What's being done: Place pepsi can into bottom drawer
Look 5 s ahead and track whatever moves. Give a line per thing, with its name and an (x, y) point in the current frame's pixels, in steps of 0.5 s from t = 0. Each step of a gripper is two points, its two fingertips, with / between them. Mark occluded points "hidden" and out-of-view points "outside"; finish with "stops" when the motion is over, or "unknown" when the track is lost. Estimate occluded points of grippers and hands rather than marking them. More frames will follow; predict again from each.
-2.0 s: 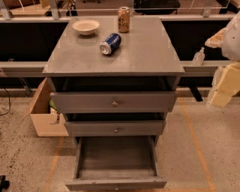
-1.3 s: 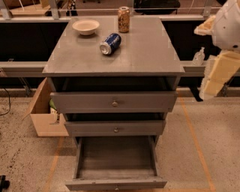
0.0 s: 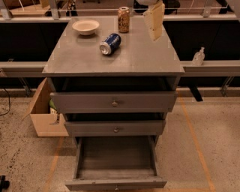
robot gripper: (126, 0)/(154, 40) (121, 3)/(160, 46) (128, 11)/(170, 48) (124, 15)/(164, 48) (120, 19)/(158, 48) (115, 23)/(153, 48) (109, 29)/(145, 49) (103, 32)/(140, 49) (99, 36)/(134, 49) (101, 40)/(127, 50) (105, 42)/(123, 50)

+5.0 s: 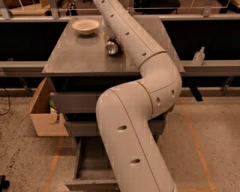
blue pepsi can: (114, 45) (120, 34) (127, 29) (135, 27) (143, 25) (143, 59) (143, 69) (132, 96) (118, 126) (112, 142) (108, 144)
robot gripper: (105, 42)/(123, 50) (112, 31)/(130, 42) (119, 24)/(136, 41) (126, 20)/(141, 43) (133, 16)/(146, 46) (134, 47)/(147, 78) (135, 56)/(147, 87) (125, 84)/(134, 113) (113, 115)/(119, 141) (110, 132)/(115, 156) (105, 133)/(112, 157)

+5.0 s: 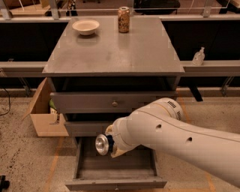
blue pepsi can: (108, 144) (116, 146) (125, 147) (124, 148) (124, 149) (124, 153) (121, 159) (119, 161) (116, 164) (115, 165) (117, 168)
robot gripper: (105, 133)/(112, 157) (115, 137)/(119, 158) (124, 140)/(125, 158) (124, 141)/(124, 159) (124, 143)/(124, 159) (125, 146)/(124, 162) (122, 153)/(122, 168) (120, 155)/(119, 170) (117, 157)/(117, 171) (119, 152)/(118, 172) (121, 148)/(122, 172)

